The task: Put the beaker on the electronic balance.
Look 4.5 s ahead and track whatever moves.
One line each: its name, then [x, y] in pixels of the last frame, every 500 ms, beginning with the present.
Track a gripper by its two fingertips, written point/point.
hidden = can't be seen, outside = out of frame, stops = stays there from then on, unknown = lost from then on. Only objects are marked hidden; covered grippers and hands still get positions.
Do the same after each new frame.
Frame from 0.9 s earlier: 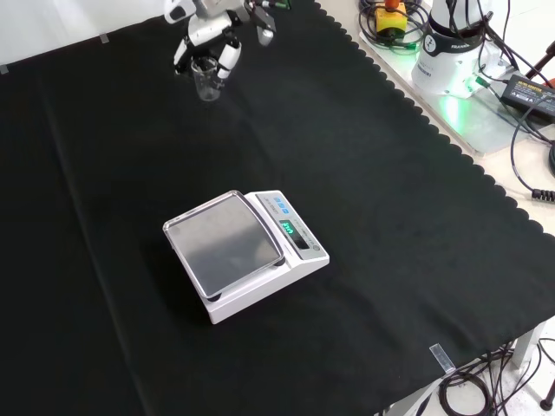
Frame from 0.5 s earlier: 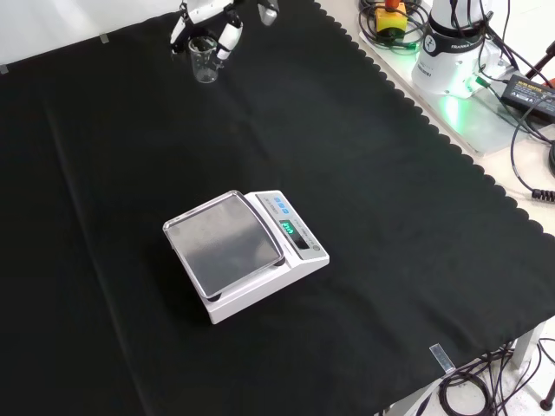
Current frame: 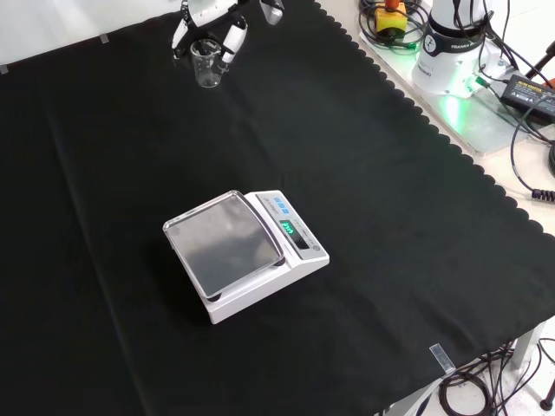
clear glass beaker: [206, 63] [200, 81] [198, 108] [205, 141] [212, 173] [219, 203] [224, 222] [225, 230] stops
robot gripper: [186, 62]/[221, 68] [178, 83]/[217, 86] [176, 112]/[217, 112] [183, 148]/[225, 144] [190, 185]/[233, 176] [196, 217]/[238, 206] [201, 236]/[242, 223] [203, 245]/[244, 233] [201, 249]/[243, 237] [198, 250]/[245, 238]

